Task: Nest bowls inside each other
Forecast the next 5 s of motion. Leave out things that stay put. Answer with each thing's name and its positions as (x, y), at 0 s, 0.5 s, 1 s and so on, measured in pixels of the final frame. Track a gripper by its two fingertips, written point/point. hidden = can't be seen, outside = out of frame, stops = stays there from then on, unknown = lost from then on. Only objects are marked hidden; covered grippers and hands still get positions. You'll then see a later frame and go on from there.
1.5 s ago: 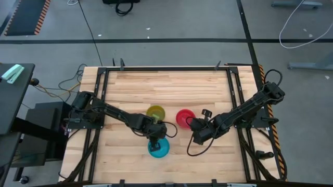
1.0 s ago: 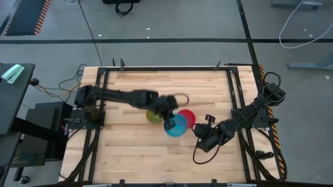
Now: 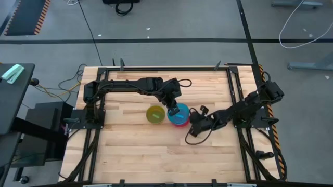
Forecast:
robot's left gripper: (177, 107)/(177, 107) (174, 107)/(174, 107) (173, 110)/(173, 110) (174, 109)/(175, 109) (174, 111)/(175, 113) (173, 108)/(174, 110) (156, 102)/(157, 105) (151, 103)/(152, 105) (150, 107)/(151, 109) (154, 106)/(155, 107) (154, 106)/(155, 107)
robot's right gripper: (190, 119)/(190, 119) (191, 117)/(191, 117) (195, 111)/(195, 111) (197, 111)/(197, 111) (197, 111)/(197, 111) (197, 113)/(197, 112) (197, 114)/(198, 113) stops

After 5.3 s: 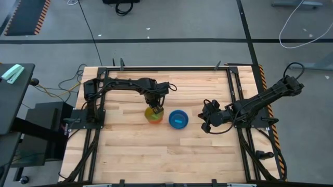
green bowl: (154, 113) (157, 115) (157, 115) (156, 114) (155, 114) (155, 114) (158, 113) (163, 111) (173, 114) (175, 115) (177, 116)
orange bowl: (155, 115) (157, 115) (157, 115) (156, 115) (155, 114) (155, 115) (158, 113) (163, 111) (173, 115) (175, 115) (177, 116)
robot's left gripper: (154, 105)/(155, 107) (153, 106)/(154, 108) (153, 106)/(154, 108) (151, 107)/(152, 109) (151, 111)/(151, 111) (153, 110)/(153, 110) (153, 108)/(153, 108) (159, 106)/(159, 106) (170, 108)/(170, 108) (174, 110)/(174, 110) (173, 112)/(173, 112)

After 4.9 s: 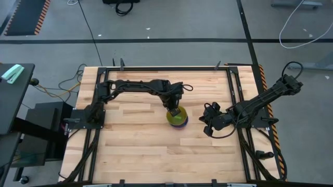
red bowl: (178, 120) (178, 122) (178, 124) (178, 125) (178, 125) (177, 125) (174, 122) (171, 120) stops
green bowl: (177, 115) (177, 118) (178, 122) (178, 124) (178, 124) (177, 124) (174, 121) (171, 119) stops
orange bowl: (177, 116) (177, 119) (178, 122) (178, 125) (178, 125) (177, 124) (174, 122) (171, 120) stops
robot's left gripper: (174, 111)/(174, 111) (172, 115)/(172, 115) (173, 116)/(174, 117) (171, 110)/(173, 113) (169, 107)/(170, 111) (165, 105)/(166, 108) (164, 105)/(165, 109) (164, 104)/(165, 107) (158, 97)/(159, 101) (147, 102)/(148, 106) (140, 106)/(141, 110)
robot's right gripper: (199, 119)/(200, 118) (199, 119)/(200, 118) (199, 119)/(200, 118) (200, 122)/(200, 121) (202, 131)/(202, 129) (189, 134)/(189, 133) (182, 129)/(182, 129) (180, 126)/(180, 125) (187, 126)/(187, 126) (202, 125)/(202, 125) (210, 131)/(210, 130)

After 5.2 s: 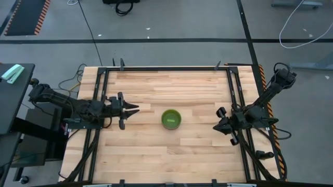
robot's left gripper: (139, 106)/(139, 109) (135, 104)/(136, 107) (131, 102)/(132, 104) (125, 98)/(126, 101) (119, 95)/(119, 98) (122, 98)/(122, 101) (125, 101)/(125, 104) (128, 105)/(129, 107) stops
robot's right gripper: (213, 128)/(213, 128) (219, 123)/(218, 122) (223, 116)/(223, 115) (226, 112)/(226, 112) (230, 109)/(229, 108) (224, 114)/(224, 114) (220, 119)/(220, 119) (215, 125)/(215, 124) (213, 116)/(212, 116) (210, 109)/(210, 109) (209, 107)/(209, 107)

